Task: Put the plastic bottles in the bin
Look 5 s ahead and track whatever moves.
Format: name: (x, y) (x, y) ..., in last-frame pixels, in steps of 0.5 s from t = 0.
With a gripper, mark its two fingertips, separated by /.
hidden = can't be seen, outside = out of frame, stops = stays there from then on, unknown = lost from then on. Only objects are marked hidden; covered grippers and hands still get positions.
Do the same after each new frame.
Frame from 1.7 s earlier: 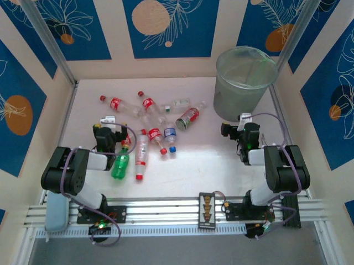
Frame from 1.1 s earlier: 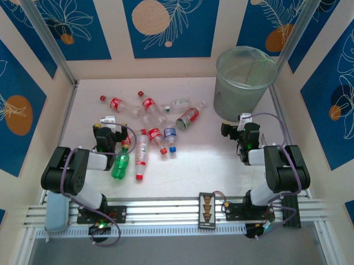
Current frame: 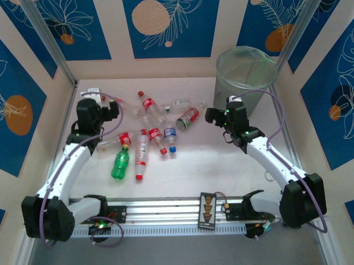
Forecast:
red-label bottle with white cap: (190, 116) (190, 116) (190, 116) (189, 113) (187, 107) (196, 88) (222, 55) (250, 49) (247, 60) (242, 72) (239, 85)
robot's left gripper: (89, 105)/(111, 102) (115, 118)/(134, 117) (121, 124)/(140, 123) (123, 125)/(141, 124) (124, 125)/(142, 123) (130, 123)/(146, 119) (131, 120)/(147, 116) (130, 118)/(146, 114) stops
robot's right gripper: (211, 112)/(231, 115) (184, 118)/(201, 124) (183, 116)/(199, 123) (186, 116)/(196, 120) (186, 115)/(195, 117) (183, 101)/(193, 99) (223, 59)/(236, 57) (246, 59)/(258, 58) (241, 72)/(252, 71) (238, 74)/(251, 73) (236, 77)/(250, 76)

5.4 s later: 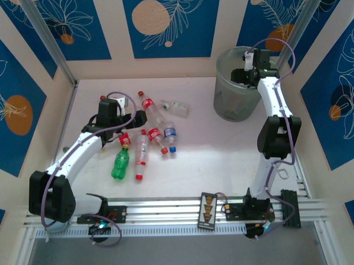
green bottle with yellow cap: (121, 163) (121, 163) (121, 163) (121, 161) (124, 158) (126, 154) (144, 140) (166, 123) (185, 109) (190, 105) (211, 77)
robot's left gripper: (128, 120)/(144, 116) (120, 126)/(138, 122) (105, 139)/(123, 130) (107, 163)/(126, 157) (115, 174)/(130, 169) (119, 171)/(131, 167) (145, 132)/(155, 131) (174, 120)/(183, 121) (181, 120)/(189, 121) (178, 119)/(192, 122) (172, 125)/(186, 133)
robot's right gripper: (235, 78)/(248, 77) (240, 65)/(255, 65) (222, 75)/(240, 73) (218, 92)/(235, 92) (219, 93)/(236, 94) (217, 94)/(233, 94) (181, 108)/(193, 107) (174, 109)/(184, 111) (176, 108)/(184, 109) (181, 108)/(189, 109) (201, 75)/(213, 74)

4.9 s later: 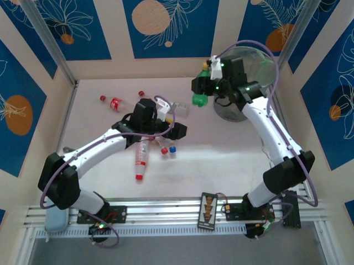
green bottle with yellow cap: (202, 86) (239, 55) (254, 69) (253, 77) (247, 89) (243, 98) stops
robot's left gripper: (173, 123)/(187, 130) (166, 129)/(181, 137) (165, 133)/(181, 139) (164, 133)/(180, 138) (162, 135)/(178, 139) (157, 138)/(175, 141) (156, 138)/(172, 140) (164, 136)/(180, 137) (165, 140)/(179, 140) (165, 142)/(177, 142) (168, 140)/(179, 141)
robot's right gripper: (194, 85)/(205, 85) (235, 47)/(249, 48) (250, 68)/(262, 70) (246, 80)/(257, 81) (243, 88)/(254, 89) (240, 91)/(255, 92) (238, 83)/(255, 83) (236, 72)/(255, 73) (226, 89)/(243, 91) (225, 93)/(241, 96) (221, 101)/(235, 104)

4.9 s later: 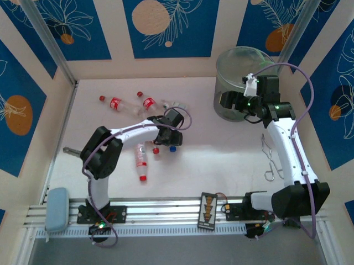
blue-label bottle with blue cap: (174, 135) (185, 130) (189, 129) (194, 127) (205, 105) (229, 73) (240, 67) (235, 78) (232, 91) stops
robot's left gripper: (167, 141)/(178, 142) (180, 136)/(189, 137) (189, 132)/(197, 134) (190, 132)/(198, 134) (181, 128)/(193, 133) (152, 131)/(167, 131) (140, 141)/(157, 141) (138, 144)/(155, 144) (138, 145)/(155, 145) stops
robot's right gripper: (223, 99)/(238, 102) (202, 111)/(214, 115) (193, 113)/(203, 118) (189, 115)/(197, 118) (196, 100)/(205, 102) (236, 54)/(247, 57) (240, 56)/(251, 60) (231, 73)/(241, 77) (228, 84)/(238, 89) (228, 81)/(243, 85) (231, 86)/(237, 87)

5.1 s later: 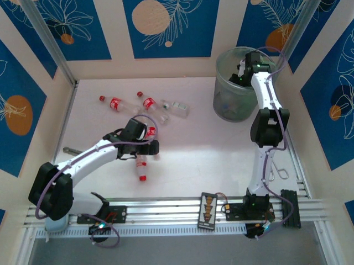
blue-label bottle with blue cap: (232, 94) (228, 101) (228, 101) (228, 101) (228, 101) hidden hidden hidden hidden (228, 101) (228, 101)
white-label bottle with red cap: (141, 157) (141, 157) (141, 157) (141, 157) (141, 157) (142, 150) (163, 134) (169, 132) (173, 122) (209, 76) (234, 63)
robot's left gripper: (137, 148)/(155, 148) (132, 151)/(150, 151) (131, 156)/(150, 156) (131, 164)/(149, 163) (136, 163)/(147, 162) (138, 156)/(147, 156) (162, 140)/(168, 140) (168, 138)/(174, 139) (164, 136)/(177, 137) (153, 134)/(167, 135) (151, 137)/(165, 136)
robot's right gripper: (229, 88)/(235, 90) (227, 91)/(234, 93) (245, 75)/(258, 79) (235, 73)/(245, 79) (208, 94)/(218, 96) (186, 112)/(196, 114) (168, 118)/(178, 120) (164, 118)/(170, 119) (167, 112)/(172, 113) (200, 65)/(209, 63) (256, 35)/(269, 36)

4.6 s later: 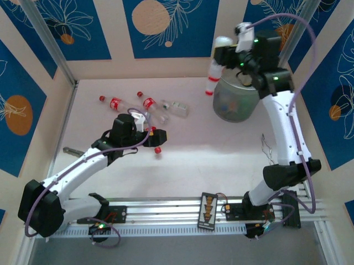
white-label bottle with red cap: (217, 65) (238, 63) (253, 64) (248, 76) (242, 87) (240, 91) (238, 92) stops
robot's left gripper: (153, 134)/(166, 135) (151, 137)/(165, 136) (150, 138)/(163, 137) (146, 143)/(160, 142) (145, 144)/(160, 142) (145, 145)/(160, 143) (144, 145)/(160, 143) (140, 141)/(158, 137) (142, 138)/(159, 132) (144, 141)/(161, 136) (145, 139)/(160, 135)
robot's right gripper: (216, 51)/(226, 50) (259, 37)/(271, 38) (252, 54)/(263, 53) (244, 71)/(254, 70) (239, 80)/(250, 79) (236, 81)/(252, 79) (236, 77)/(254, 76) (236, 66)/(259, 66) (224, 87)/(244, 89) (212, 111)/(227, 111) (210, 111)/(224, 111)

